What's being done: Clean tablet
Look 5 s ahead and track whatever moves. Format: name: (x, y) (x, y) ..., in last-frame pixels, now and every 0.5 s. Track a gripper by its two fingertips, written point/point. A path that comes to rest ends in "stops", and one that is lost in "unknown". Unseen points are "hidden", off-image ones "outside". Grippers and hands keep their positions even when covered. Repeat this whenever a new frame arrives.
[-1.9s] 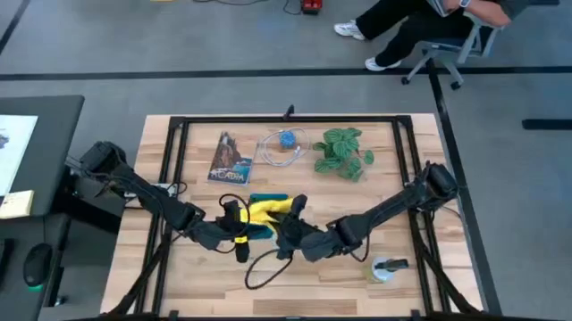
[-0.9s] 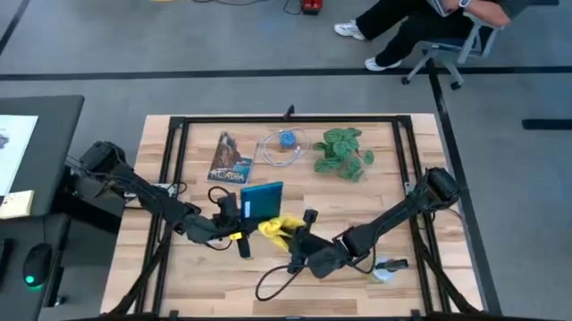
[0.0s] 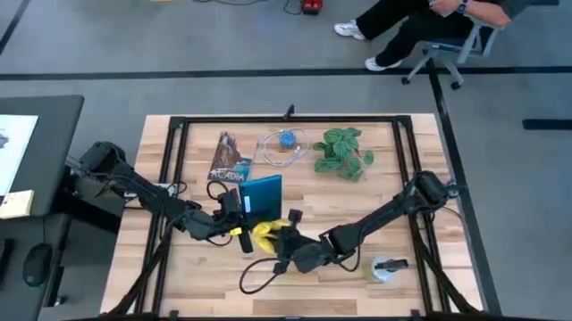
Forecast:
teal tablet: (261, 199) (260, 202) (260, 201) (259, 202) (259, 207) (260, 205) (264, 210) stops
yellow cloth: (272, 235) (277, 230) (267, 233) (275, 228) (295, 219) (294, 227) (273, 206) (260, 221) (263, 217) (287, 210) (265, 210)
left gripper: (263, 213)/(263, 218) (263, 215)/(263, 219) (263, 214)/(263, 218) (263, 216)/(263, 220) (264, 221)/(264, 225) (267, 217)/(267, 221) (267, 221)/(266, 225) stops
right gripper: (268, 231)/(266, 237) (275, 225)/(273, 231) (263, 229)/(261, 235) (272, 223)/(270, 229) (293, 213)/(290, 220) (292, 222)/(290, 229) (272, 200)/(270, 208) (258, 219)/(258, 226) (263, 214)/(262, 222) (283, 207)/(280, 214) (265, 207)/(264, 216)

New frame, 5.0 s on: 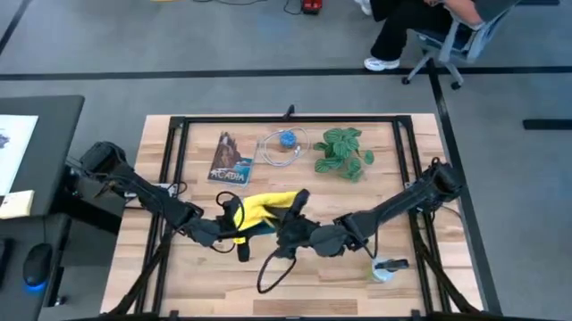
teal tablet: (265, 214) (265, 212) (265, 216) (254, 213) (243, 227) (248, 239) (262, 251) (265, 264) (259, 234) (255, 210) (244, 207)
yellow cloth: (265, 210) (263, 217) (294, 179) (316, 205) (326, 211) (327, 211) (327, 215) (327, 215) (327, 215) (327, 216) (329, 221)
left gripper: (266, 225)/(265, 229) (267, 223)/(266, 227) (266, 226)/(265, 230) (254, 222)/(252, 226) (242, 229)/(239, 232) (243, 243)/(243, 247) (253, 255)/(254, 259) (254, 266)/(255, 269) (252, 239)/(252, 243) (253, 214)/(252, 218) (248, 209)/(247, 213)
right gripper: (265, 207)/(264, 216) (258, 214)/(259, 221) (297, 179)/(292, 187) (319, 204)/(315, 212) (331, 211)/(327, 219) (332, 212)/(328, 219) (333, 216)/(328, 223) (333, 216)/(328, 223) (332, 217)/(328, 223) (332, 218)/(327, 224) (333, 222)/(329, 228)

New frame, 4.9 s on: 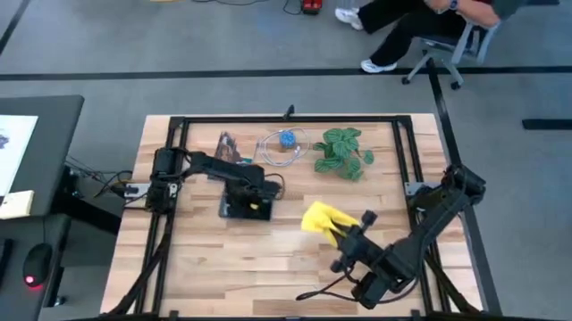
teal tablet: (247, 204) (235, 217) (235, 220) (256, 237) stops
yellow cloth: (329, 221) (329, 222) (326, 218) (324, 214) (324, 206) (322, 212) stops
left gripper: (250, 207)/(249, 210) (241, 218)/(239, 221) (240, 223)/(237, 225) (259, 235)/(256, 238) (260, 239)/(257, 242) (262, 235)/(257, 246) (254, 220)/(250, 231) (229, 189)/(227, 192) (216, 174)/(215, 177) (223, 182)/(222, 185) (223, 174)/(223, 177)
right gripper: (333, 222)/(329, 228) (333, 223)/(330, 229) (332, 220)/(328, 226) (328, 215)/(324, 222) (321, 203)/(317, 210) (316, 208)/(314, 215) (323, 197)/(325, 213) (343, 176)/(343, 192) (359, 168)/(359, 179) (357, 174)/(360, 184) (361, 159)/(359, 170)

